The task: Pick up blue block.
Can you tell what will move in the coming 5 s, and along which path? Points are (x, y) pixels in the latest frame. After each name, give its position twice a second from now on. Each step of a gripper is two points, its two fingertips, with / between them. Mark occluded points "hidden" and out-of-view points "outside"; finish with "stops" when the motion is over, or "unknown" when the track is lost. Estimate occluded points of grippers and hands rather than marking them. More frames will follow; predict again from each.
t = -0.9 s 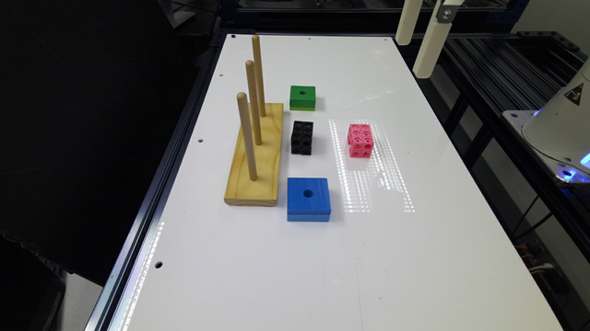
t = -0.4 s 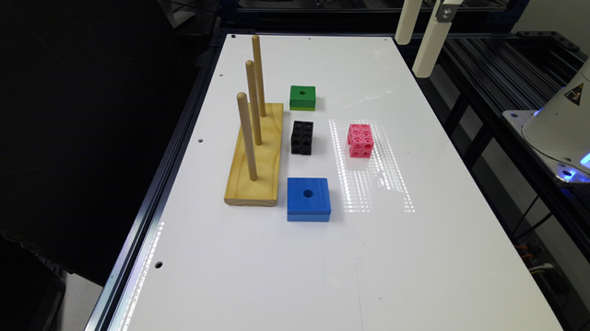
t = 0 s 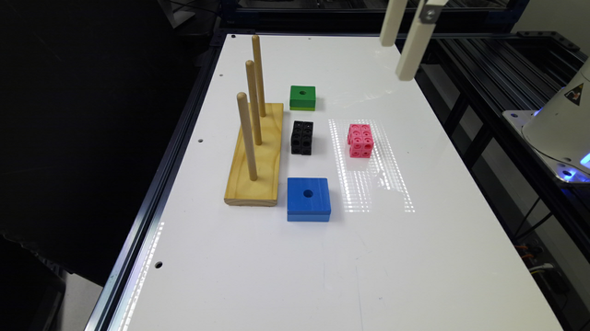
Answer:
white robot gripper: (405, 78)/(387, 44) (381, 90)/(366, 53) (366, 101)/(353, 62) (353, 130)/(343, 89) (347, 149)/(337, 106) (334, 167)/(327, 123) (327, 187)/(322, 143) (326, 198)/(321, 154) (323, 209)/(318, 165) (312, 208)/(310, 164) (310, 215)/(309, 171)

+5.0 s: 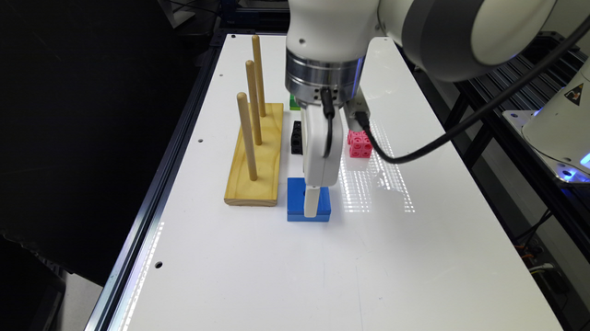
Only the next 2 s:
blue square block: (309, 200) (309, 198) (309, 197) (308, 190) (310, 169)
white robot gripper: (310, 215)/(309, 171) (307, 220)/(307, 178) (306, 223)/(306, 183) (305, 216)/(305, 176) (306, 197)/(306, 156)

